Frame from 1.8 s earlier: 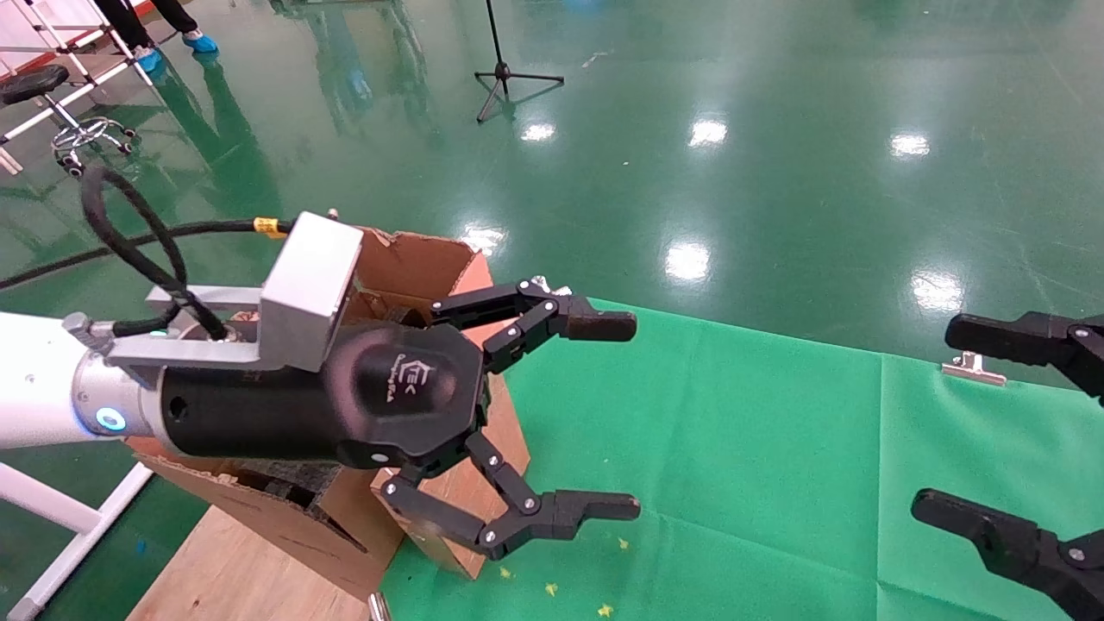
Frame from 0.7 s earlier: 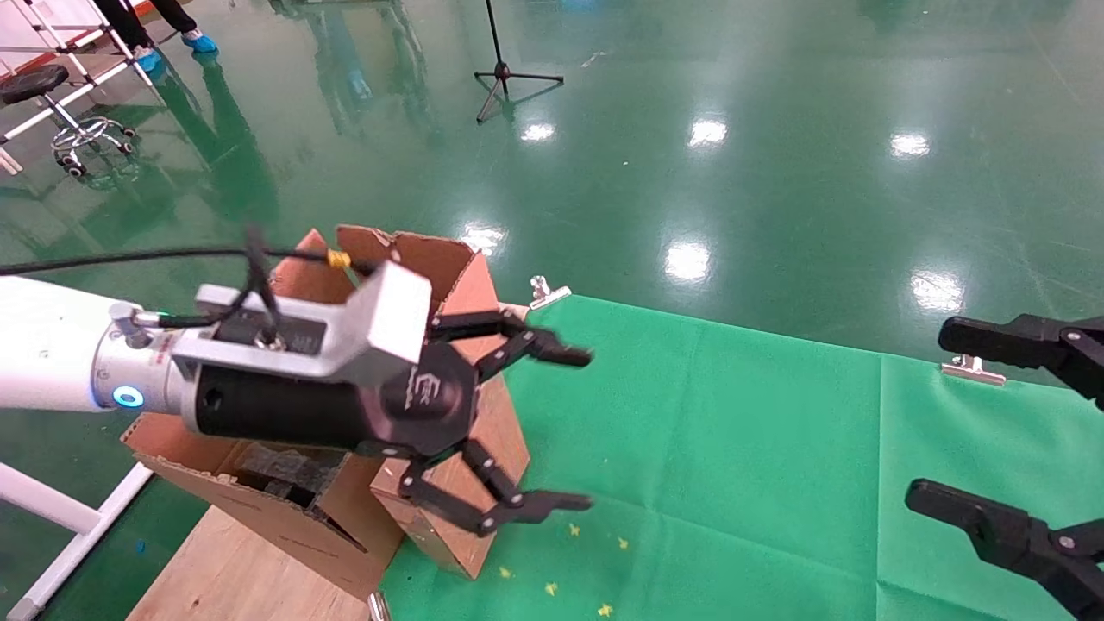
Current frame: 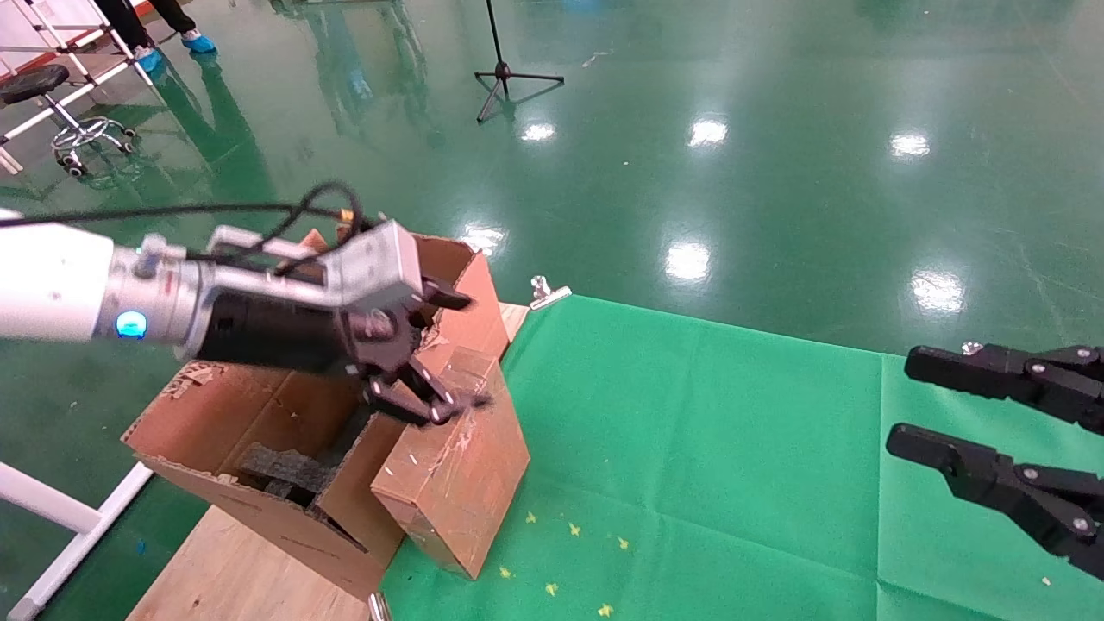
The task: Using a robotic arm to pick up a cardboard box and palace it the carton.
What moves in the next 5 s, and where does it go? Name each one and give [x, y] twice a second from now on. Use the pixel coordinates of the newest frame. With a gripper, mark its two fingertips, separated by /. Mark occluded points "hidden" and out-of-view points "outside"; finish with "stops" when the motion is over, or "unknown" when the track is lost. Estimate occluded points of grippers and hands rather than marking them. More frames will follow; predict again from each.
small brown cardboard box: [452, 461] [452, 461] [452, 461] [448, 472] [448, 475] [448, 474] [448, 474] [448, 475] [446, 476] [452, 434] [354, 319]
robot's left gripper: [495, 390]/[482, 313] [493, 367]/[461, 312] [491, 419]/[460, 364] [473, 425]/[449, 363] [457, 398]/[428, 340] [466, 439]/[435, 383] [467, 465]/[437, 407] [467, 464]/[438, 407] [468, 459]/[443, 413] [469, 398]/[456, 372] [354, 192]/[344, 177]
robot's right gripper: [1079, 494]/[1095, 410] [1073, 458]/[1077, 435] [1073, 451]/[1075, 442] [1073, 451]/[1075, 442] [1073, 451]/[1075, 442] [1073, 451]/[1075, 442] [1073, 451]/[1075, 442] [1073, 455]/[1077, 438] [1076, 481]/[1088, 418] [1097, 526]/outside outside

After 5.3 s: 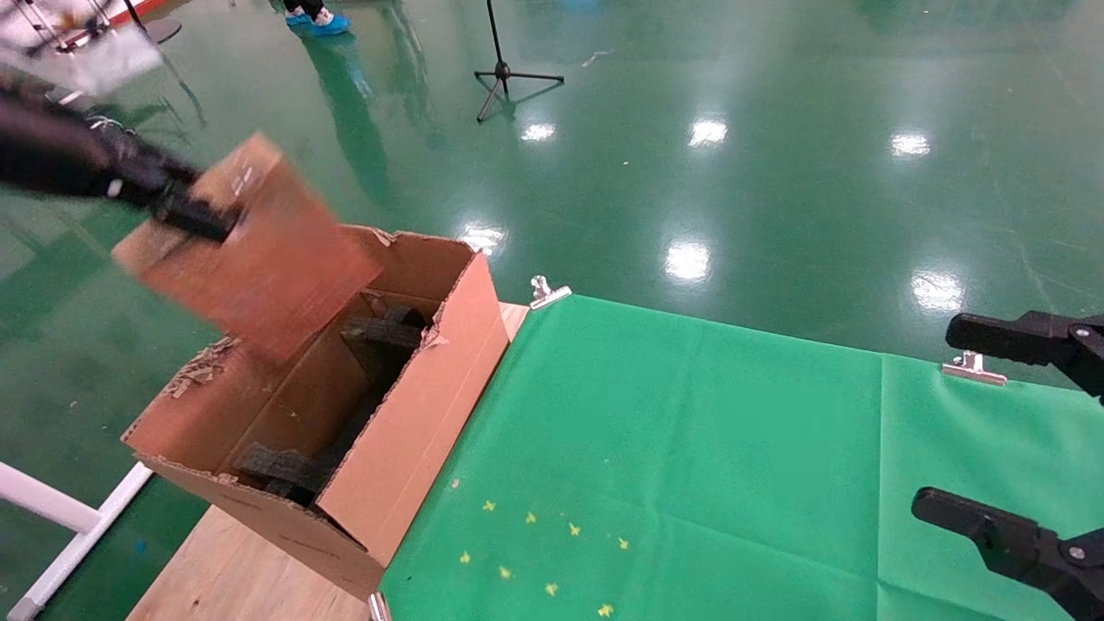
small brown cardboard box: [250, 247] [247, 335] [262, 365] [276, 393] [288, 400] [300, 411] [307, 414] [334, 434] [343, 450] stops
robot's left gripper: [267, 221]/[257, 209] [246, 287]/[235, 278] [250, 321]/[240, 314] [268, 358]/[259, 352] [293, 371]/[285, 365] [306, 384]/[298, 380] [309, 388]/[293, 379] [330, 351]/[297, 333] [378, 264]/[337, 238] [411, 270]/[371, 239] [497, 292]/[464, 251]

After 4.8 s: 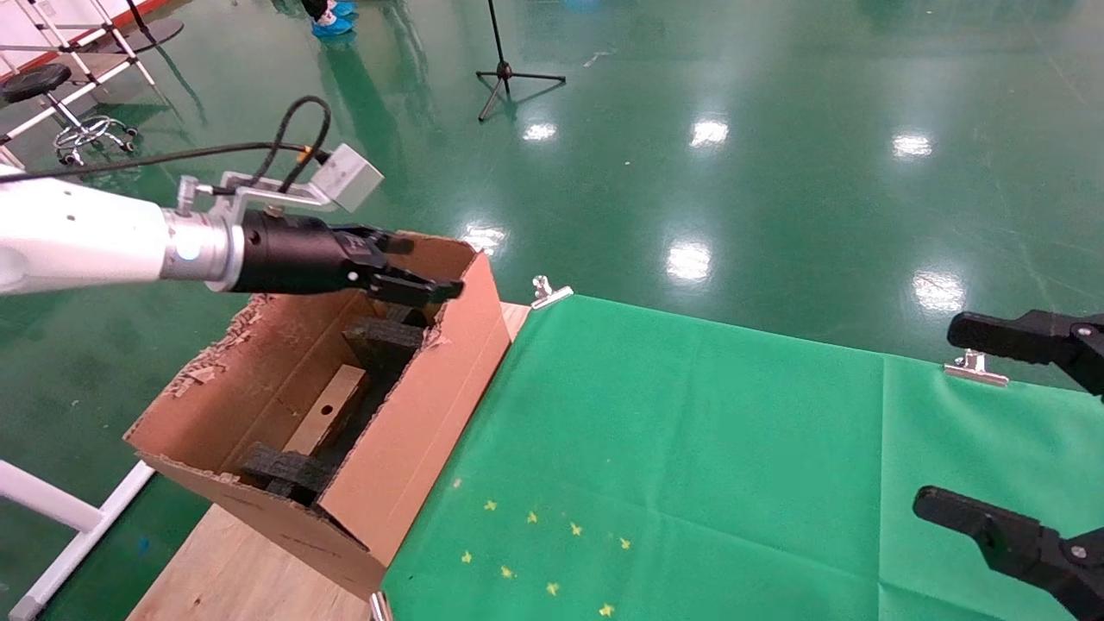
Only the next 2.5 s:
robot's left gripper: [461, 282]/[426, 246] [544, 313]/[515, 260] [602, 370]/[584, 285] [629, 480]/[627, 336] [628, 513]/[632, 351] [629, 499]/[630, 344]

